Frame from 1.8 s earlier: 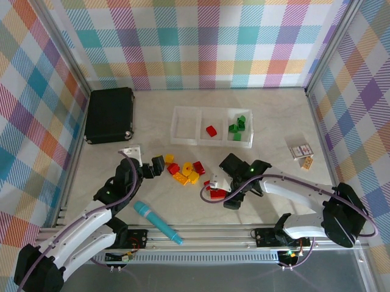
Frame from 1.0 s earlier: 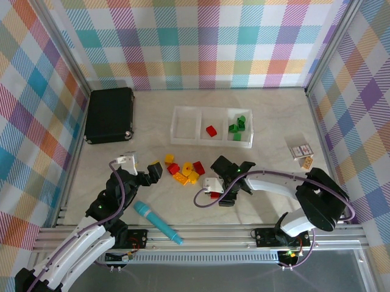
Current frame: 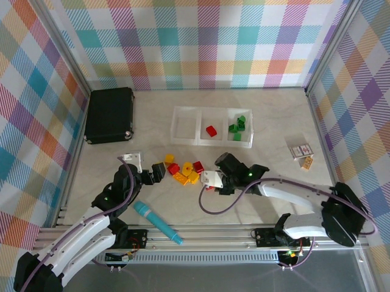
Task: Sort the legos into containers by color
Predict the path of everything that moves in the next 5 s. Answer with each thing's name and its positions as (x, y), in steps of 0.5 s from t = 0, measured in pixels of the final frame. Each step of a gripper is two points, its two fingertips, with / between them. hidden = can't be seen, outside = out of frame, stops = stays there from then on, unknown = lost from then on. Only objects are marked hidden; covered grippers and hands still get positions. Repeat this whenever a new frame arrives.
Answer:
red rectangular lego brick: (213, 187) (196, 128) (207, 114) hidden (218, 133) stops
robot's left gripper: (140, 163)/(161, 163) (139, 161)/(160, 160) (137, 162)/(158, 161) (138, 162)/(158, 161) (140, 163)/(160, 161) (146, 162)/(166, 160) (150, 160)/(169, 158) (147, 160)/(166, 159) stops
robot's right gripper: (216, 185)/(216, 179) (200, 132)/(203, 126) (208, 121)/(213, 117) (209, 130)/(218, 126) (207, 130)/(220, 125) (213, 144)/(227, 148) (205, 175)/(222, 182) (208, 179)/(222, 188) (207, 180)/(218, 187) (211, 180)/(217, 182) (212, 162)/(218, 163)

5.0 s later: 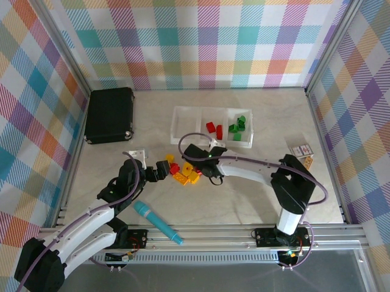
rounded yellow lego piece: (187, 169) (187, 169) (187, 169) (187, 169) (187, 169) (187, 169) (187, 169) (186, 169) (185, 170) (185, 170) (186, 151)
robot's left gripper: (146, 162)/(166, 161) (147, 160)/(166, 159) (147, 160)/(166, 158) (155, 159)/(175, 157) (170, 160)/(189, 162) (179, 164)/(195, 168) (182, 163)/(196, 168) (181, 165)/(193, 169) (180, 165)/(190, 168) (182, 166)/(190, 167) (182, 147)/(190, 147)
robot's right gripper: (212, 163)/(218, 164) (217, 127)/(222, 128) (207, 120)/(217, 120) (207, 126)/(222, 126) (221, 143)/(237, 144) (224, 147)/(241, 148) (225, 148)/(242, 149) stops

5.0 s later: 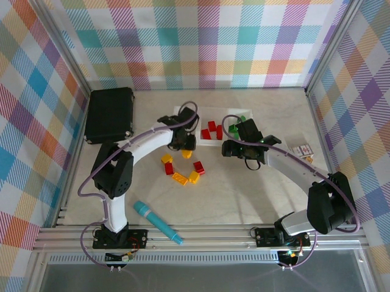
rounded yellow lego piece: (186, 151) (188, 137) (189, 123) (189, 126) (190, 131) (190, 131) (190, 131) (190, 131) (190, 131) hidden (190, 131)
square yellow lego brick: (194, 177) (194, 177) (194, 177) (194, 177) (194, 177) (194, 177) (194, 177) (194, 177) (193, 176) hidden (186, 125)
robot's left gripper: (182, 146)/(190, 146) (183, 112)/(191, 113) (183, 114)/(191, 116) (181, 109)/(192, 110) (173, 122)/(190, 124) (185, 167)/(203, 178) (187, 175)/(199, 184) (192, 176)/(198, 180) (191, 173)/(196, 176) (185, 130)/(191, 131) (182, 123)/(187, 124)
robot's right gripper: (227, 150)/(244, 151) (229, 150)/(247, 152) (231, 150)/(250, 151) (231, 149)/(250, 151) (230, 149)/(251, 151) (230, 150)/(250, 152) (230, 152)/(250, 154) (230, 152)/(250, 154) (230, 152)/(250, 154) (231, 151)/(251, 153) (233, 153)/(253, 155)

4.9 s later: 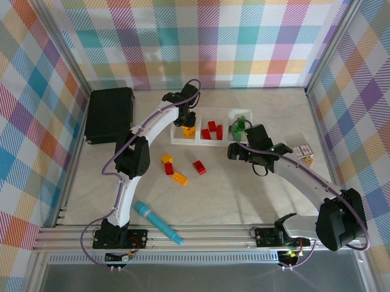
dark red lego brick: (199, 167) (199, 167) (199, 167) (199, 167) (199, 167) (199, 167) (199, 167) (200, 168) (202, 157) (208, 139) (213, 130)
robot's left gripper: (182, 122)/(188, 123) (178, 119)/(191, 122) (172, 121)/(192, 125) (158, 136)/(180, 135) (143, 138)/(164, 135) (139, 143)/(161, 139) (138, 145)/(159, 141) (126, 151)/(148, 144) (122, 154)/(143, 145) (122, 165)/(143, 155) (132, 175)/(152, 165)
robot's right gripper: (233, 151)/(253, 154) (233, 153)/(253, 156) (225, 157)/(244, 159) (203, 167)/(222, 164) (191, 171)/(209, 164) (193, 175)/(211, 166) (194, 172)/(208, 164) (197, 170)/(203, 166) (199, 163)/(205, 160) (204, 130)/(211, 128) (206, 124)/(216, 122)

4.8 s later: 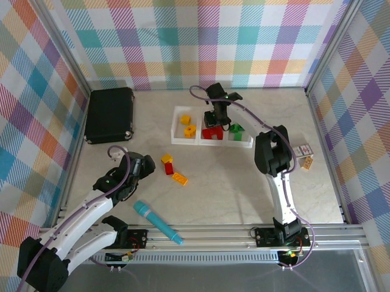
small red lego brick: (169, 169) hidden hidden (169, 169) (171, 169) (177, 163) hidden (214, 130) stops
robot's left gripper: (127, 171)/(147, 161) (140, 177)/(161, 170) (152, 172)/(171, 168) (161, 170)/(176, 167) (167, 168)/(175, 167) (174, 162)/(179, 161) (194, 125)/(200, 124) (210, 123)/(216, 123) (207, 121)/(223, 123) (190, 116)/(211, 117) (142, 150)/(165, 146)
robot's right gripper: (209, 125)/(216, 123) (206, 126)/(218, 123) (212, 132)/(225, 131) (214, 135)/(228, 134) (216, 137)/(230, 136) (218, 137)/(232, 136) (233, 131)/(255, 131) (248, 134)/(271, 135) (247, 135)/(270, 136) (233, 138)/(254, 137) (201, 150)/(219, 144)

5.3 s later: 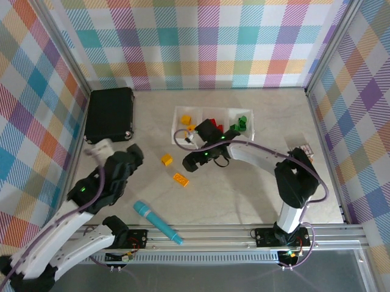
long yellow lego brick: (181, 179) (181, 179) hidden hidden hidden hidden (185, 128) (181, 130) (180, 131) hidden (180, 131)
robot's left gripper: (111, 161)/(133, 148) (85, 177)/(103, 160) (86, 177)/(105, 161) (87, 178)/(106, 162) (92, 178)/(112, 163) (106, 178)/(126, 165) (130, 180)/(151, 171) (145, 178)/(165, 170) (157, 164)/(177, 161) (167, 153)/(183, 161) (159, 153)/(174, 161)
robot's right gripper: (187, 165)/(202, 153) (178, 185)/(189, 169) (178, 186)/(186, 171) (178, 185)/(182, 177) (185, 170)/(189, 166) (185, 120)/(190, 117) (183, 122)/(189, 120) (180, 123)/(191, 119) (196, 124)/(209, 119) (218, 133)/(233, 129) (219, 134)/(235, 130)

